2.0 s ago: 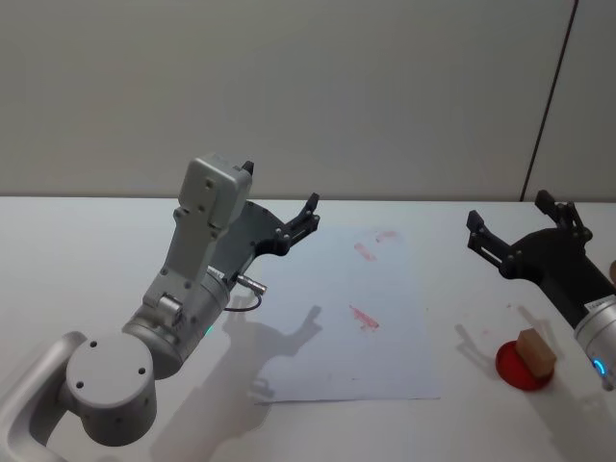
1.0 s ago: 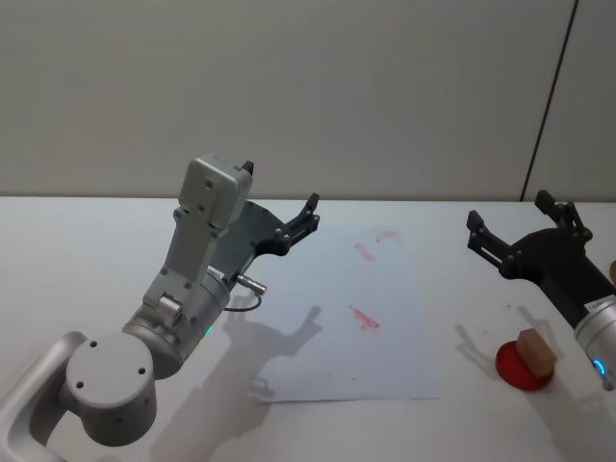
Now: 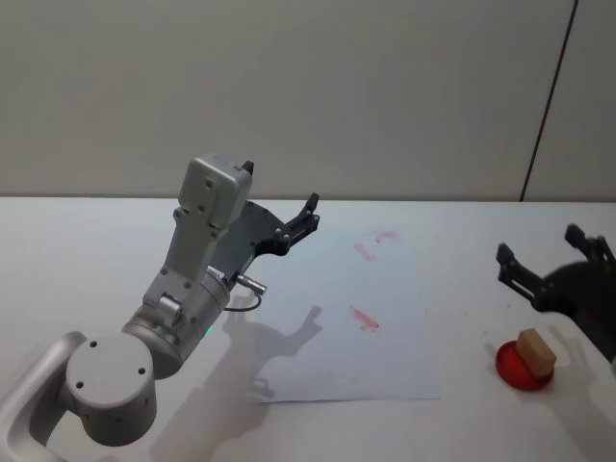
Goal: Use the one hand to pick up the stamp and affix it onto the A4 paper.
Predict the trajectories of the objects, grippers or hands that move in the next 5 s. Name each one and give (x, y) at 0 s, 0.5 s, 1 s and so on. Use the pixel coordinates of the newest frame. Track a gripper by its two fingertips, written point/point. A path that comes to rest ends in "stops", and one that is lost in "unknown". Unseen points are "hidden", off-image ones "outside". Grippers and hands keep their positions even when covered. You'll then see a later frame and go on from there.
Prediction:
wooden block stamp: (535, 353) (535, 353) (535, 353) (535, 353) (535, 353) (535, 353) (535, 353) (543, 356) (558, 360) (538, 322) (502, 295)
round red ink pad: (525, 366) (525, 366) (525, 366) (525, 366) (525, 366) (525, 366) (526, 366) (533, 366) (550, 369) (537, 361) (529, 356)
robot's right gripper: (511, 253)/(577, 234) (538, 318)/(603, 302) (538, 349)/(602, 334) (519, 362)/(580, 346) (514, 363)/(568, 349) (525, 360)/(553, 353) (532, 360)/(546, 356) (540, 364)/(554, 360) (556, 373)/(570, 370) (541, 353)/(555, 349) (509, 271)/(523, 267)

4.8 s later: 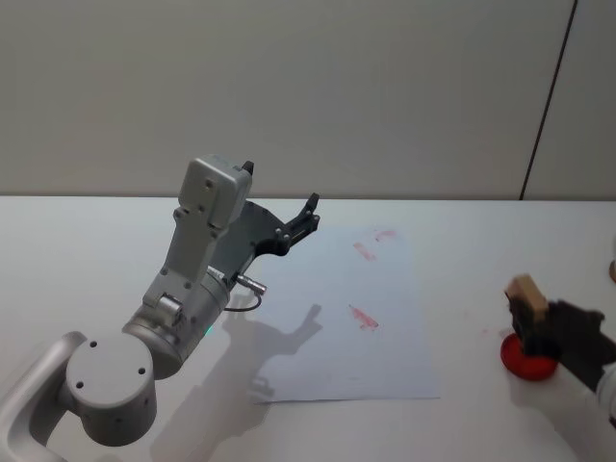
wooden block stamp: (526, 299) (467, 288) (409, 277) (380, 305) (373, 335) (370, 316) (367, 286) (364, 255) (419, 243) (502, 258) (530, 285)
robot's right gripper: (524, 306)/(538, 303) (476, 241)/(489, 237) (405, 274)/(417, 268) (377, 313)/(388, 305) (373, 344)/(383, 335) (373, 355)/(383, 347) (368, 339)/(379, 331) (363, 263)/(375, 256) (418, 251)/(431, 244) (500, 266)/(514, 261) (538, 295)/(553, 290)

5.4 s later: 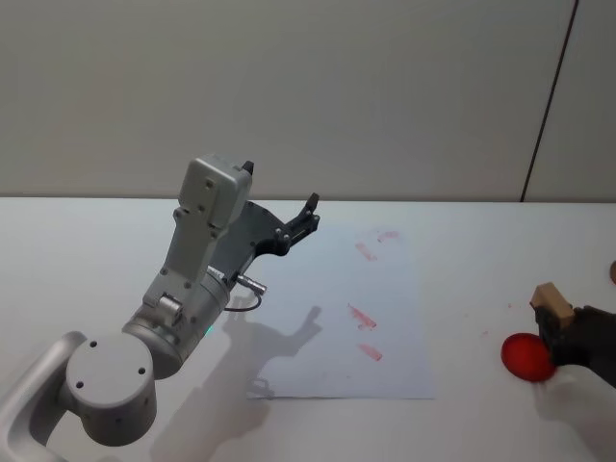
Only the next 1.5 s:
wooden block stamp: (552, 307) (547, 330) (542, 341) (537, 343)
robot's right gripper: (550, 316)/(564, 311) (546, 340)/(560, 336) (540, 351)/(554, 346) (535, 351)/(549, 346)

